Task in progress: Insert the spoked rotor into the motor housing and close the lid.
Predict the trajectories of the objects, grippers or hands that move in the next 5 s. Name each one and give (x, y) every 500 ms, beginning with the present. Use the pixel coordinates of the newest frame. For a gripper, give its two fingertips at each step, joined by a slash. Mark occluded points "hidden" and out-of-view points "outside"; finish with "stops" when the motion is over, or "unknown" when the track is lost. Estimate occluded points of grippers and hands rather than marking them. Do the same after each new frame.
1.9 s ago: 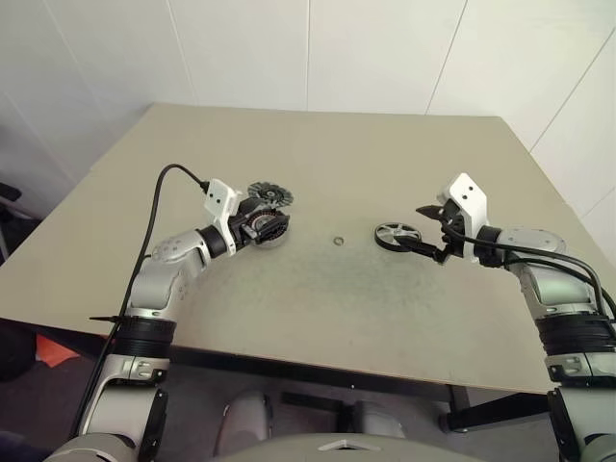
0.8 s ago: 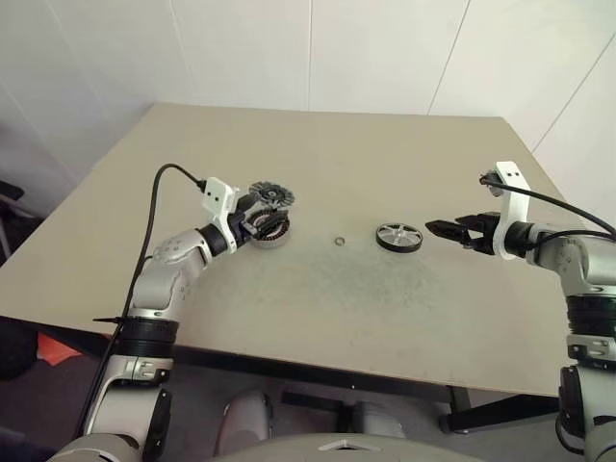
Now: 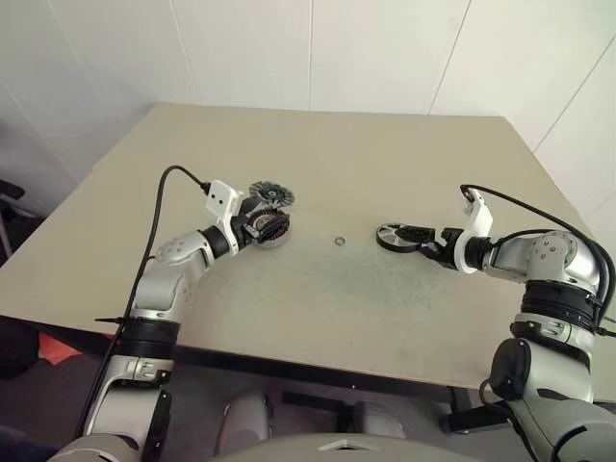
spoked rotor: (398, 237) (392, 233) (380, 224) (367, 215) (361, 198) (356, 196) (365, 200) (372, 201) (372, 201) hidden (367, 200)
left gripper: (264, 199)/(289, 217) (261, 201)/(287, 219) (262, 203)/(287, 220) (262, 205)/(286, 225) (263, 208)/(287, 227) (264, 209)/(287, 229) (264, 210)/(285, 231) (264, 210)/(285, 231) (244, 205)/(269, 224) (228, 220)/(254, 241) (221, 230)/(246, 251)
right gripper: (395, 232)/(406, 245) (398, 229)/(404, 238) (376, 213)/(383, 223) (362, 200)/(368, 210) (360, 182)/(366, 193) (356, 182)/(362, 192) (368, 182)/(374, 193) (389, 169)/(392, 179) (358, 196)/(349, 220) (300, 216)/(294, 249) (268, 224)/(265, 259)

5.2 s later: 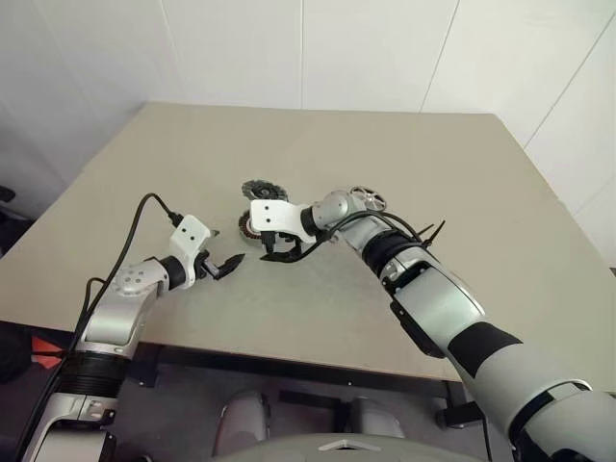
spoked rotor: (367, 200) (365, 200) (371, 201) (371, 201) (372, 201) (377, 202) (379, 203) (385, 205) stops
motor housing with copper coils: (261, 226) (259, 226) (264, 225) (264, 225) (265, 225) (270, 222) (272, 222) (277, 222) stops
ribbed grey motor lid: (265, 193) (263, 192) (268, 191) (269, 189) (271, 191) (276, 189) (277, 190) (284, 190) stops
left gripper: (219, 232)/(244, 254) (225, 224)/(247, 249) (238, 198)/(244, 238) (270, 183)/(269, 223) (270, 197)/(260, 233) (270, 207)/(256, 240) (276, 203)/(266, 236) (285, 206)/(272, 237) (289, 206)/(274, 237) (292, 205)/(274, 236) (297, 205)/(274, 235)
right gripper: (263, 224)/(260, 259) (278, 212)/(275, 248) (342, 178)/(333, 219) (378, 152)/(360, 193) (387, 136)/(367, 177) (391, 131)/(371, 172) (392, 128)/(371, 169) (395, 122)/(372, 165) stops

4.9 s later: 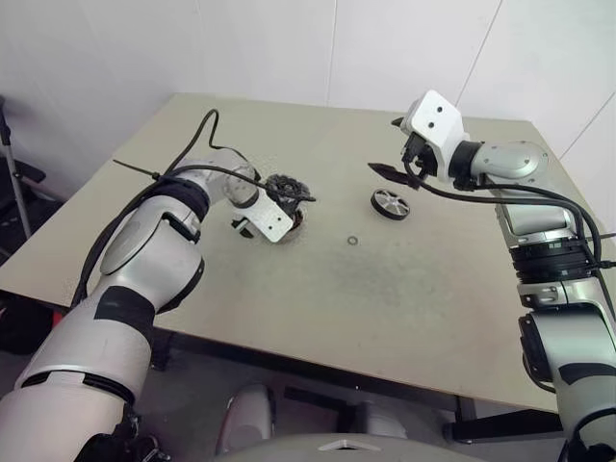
motor housing with copper coils: (281, 221) (280, 221) (280, 221) (280, 221) (280, 221) (281, 221) (316, 211) (372, 225) (400, 230) (401, 235) (398, 250)
ribbed grey motor lid: (288, 189) (286, 189) (286, 189) (286, 189) (285, 189) (284, 190) (321, 177) (380, 193) (408, 197) (408, 203) (412, 219)
left gripper: (296, 204)/(274, 235) (299, 207)/(273, 234) (300, 211)/(271, 236) (300, 214)/(272, 237) (300, 214)/(274, 236) (300, 214)/(276, 236) (335, 204)/(311, 227) (389, 219)/(365, 241) (406, 225)/(388, 250) (407, 230)/(389, 255) (411, 244)/(388, 267)
right gripper: (391, 122)/(368, 164) (391, 125)/(367, 166) (391, 125)/(367, 167) (391, 126)/(367, 167) (392, 124)/(367, 166) (395, 121)/(370, 163) (433, 111)/(407, 142) (492, 86)/(467, 103) (509, 103)/(484, 120) (516, 106)/(491, 123) (510, 103)/(485, 121)

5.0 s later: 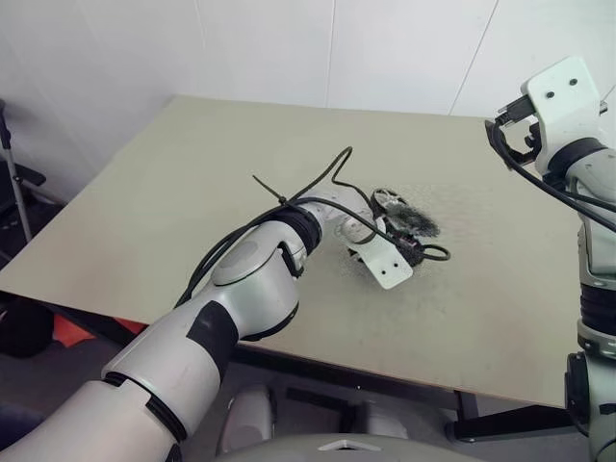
spoked rotor: (388, 204) (388, 204) (388, 204) (388, 204) (375, 202) (379, 201) (374, 200) (376, 200) hidden hidden (373, 201)
ribbed grey motor lid: (412, 219) (423, 214) (416, 216) (411, 218) (399, 220) (402, 219) (396, 216) (399, 218) (398, 218) hidden (396, 218)
left gripper: (411, 244)/(388, 267) (425, 240)/(397, 269) (358, 207)/(353, 238) (260, 176)/(282, 200) (289, 141)/(317, 162) (256, 151)/(286, 169) (271, 159)/(300, 178) (283, 170)/(311, 191) (211, 175)/(240, 192) (216, 185)/(244, 201) (232, 184)/(259, 200)
right gripper: (510, 103)/(485, 121) (500, 98)/(472, 117) (494, 146)/(469, 176) (499, 212)/(480, 256) (390, 241)/(404, 292) (363, 197)/(378, 241) (361, 172)/(366, 213) (359, 153)/(346, 187) (321, 172)/(301, 205) (328, 191)/(304, 219) (485, 114)/(473, 143)

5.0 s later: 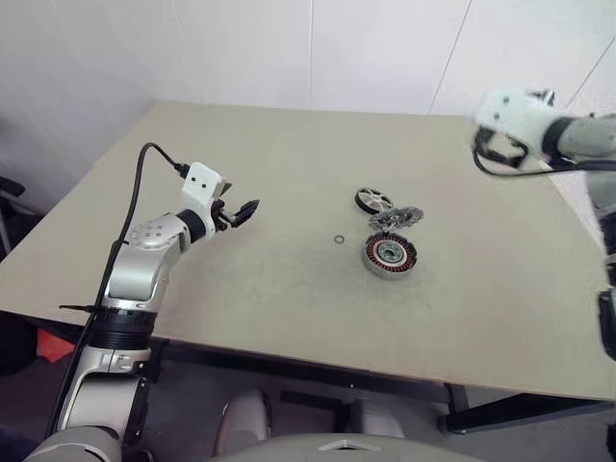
motor housing with copper coils: (389, 255) (392, 254) (390, 253) (392, 256) (392, 257) (391, 256) (393, 258) (393, 258) (393, 258) (396, 258) (384, 272)
ribbed grey motor lid: (396, 218) (399, 218) (396, 217) (397, 218) (397, 220) (395, 220) (397, 222) (396, 222) (396, 222) (400, 219) (398, 237)
left gripper: (232, 184)/(259, 200) (240, 188)/(267, 203) (238, 190)/(265, 206) (235, 194)/(263, 210) (234, 196)/(262, 211) (234, 197)/(262, 213) (232, 200)/(260, 216) stops
right gripper: (485, 114)/(473, 143) (423, 209)/(445, 248) (392, 245)/(415, 286) (388, 246)/(414, 284) (394, 252)/(423, 292) (388, 251)/(411, 291) (391, 249)/(418, 288) (391, 250)/(417, 290) (389, 253)/(411, 293) (392, 254)/(404, 282) (381, 268)/(387, 295)

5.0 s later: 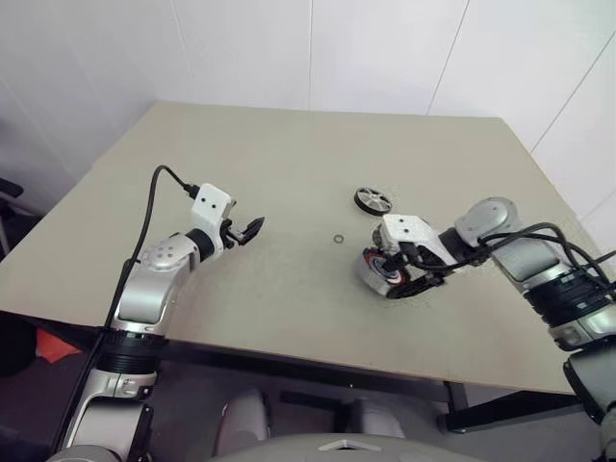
spoked rotor: (373, 201) (373, 201) (373, 201) (373, 201) hidden hidden hidden (373, 202) (383, 204) stops
motor housing with copper coils: (384, 272) (378, 262) (369, 266) (364, 270) (366, 269) (366, 269) (366, 269) (366, 269) (374, 272) stops
ribbed grey motor lid: (398, 237) (400, 229) (385, 229) (379, 233) (383, 234) (383, 234) (384, 235) (384, 235) (394, 238) (398, 240) (398, 240)
left gripper: (236, 202)/(265, 218) (235, 203)/(263, 218) (235, 203)/(263, 218) (235, 203)/(263, 218) (246, 202)/(270, 221) (267, 199)/(289, 219) (292, 195)/(312, 214) (323, 200)/(342, 219) (342, 225)/(359, 249) (346, 226)/(361, 251) (347, 232)/(359, 246)
right gripper: (381, 268)/(387, 295) (376, 257)/(372, 282) (365, 253)/(362, 286) (329, 215)/(334, 260) (272, 180)/(253, 213) (282, 157)/(262, 184) (304, 109)/(285, 130) (328, 73)/(310, 89) (339, 76)/(321, 91) stops

